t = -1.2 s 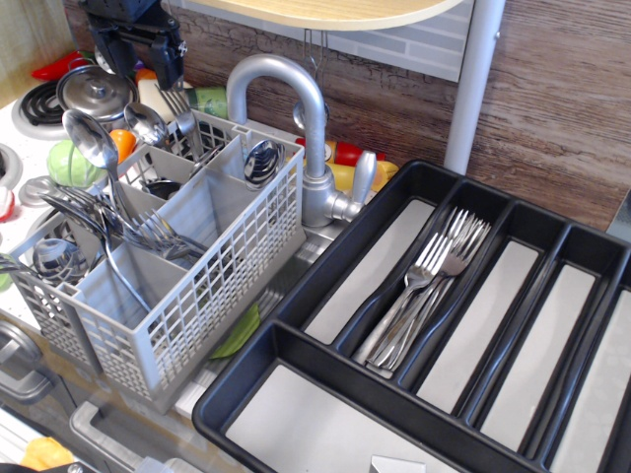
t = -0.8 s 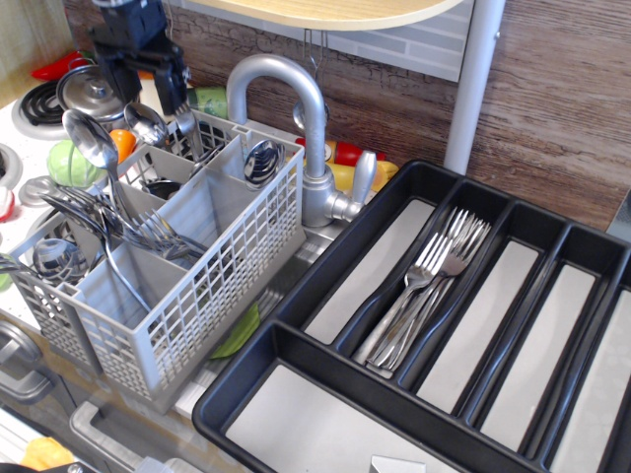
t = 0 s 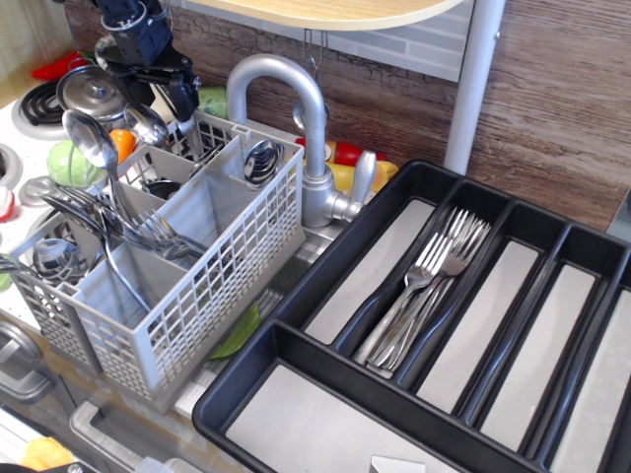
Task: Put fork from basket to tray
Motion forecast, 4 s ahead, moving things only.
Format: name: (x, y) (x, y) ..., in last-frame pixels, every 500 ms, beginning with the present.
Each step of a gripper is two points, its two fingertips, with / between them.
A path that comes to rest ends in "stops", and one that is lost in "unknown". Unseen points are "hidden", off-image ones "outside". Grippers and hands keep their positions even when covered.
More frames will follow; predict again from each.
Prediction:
silver fork: (195, 147) (190, 147) (172, 127) (139, 43) (250, 53) (381, 93) (448, 141) (448, 236) (445, 287)
black robot gripper: (144, 106)/(184, 120) (154, 108)/(184, 114) (151, 83)/(170, 84) outside outside outside (479, 56)/(496, 54) (475, 119)/(502, 115) (466, 135)/(523, 123)

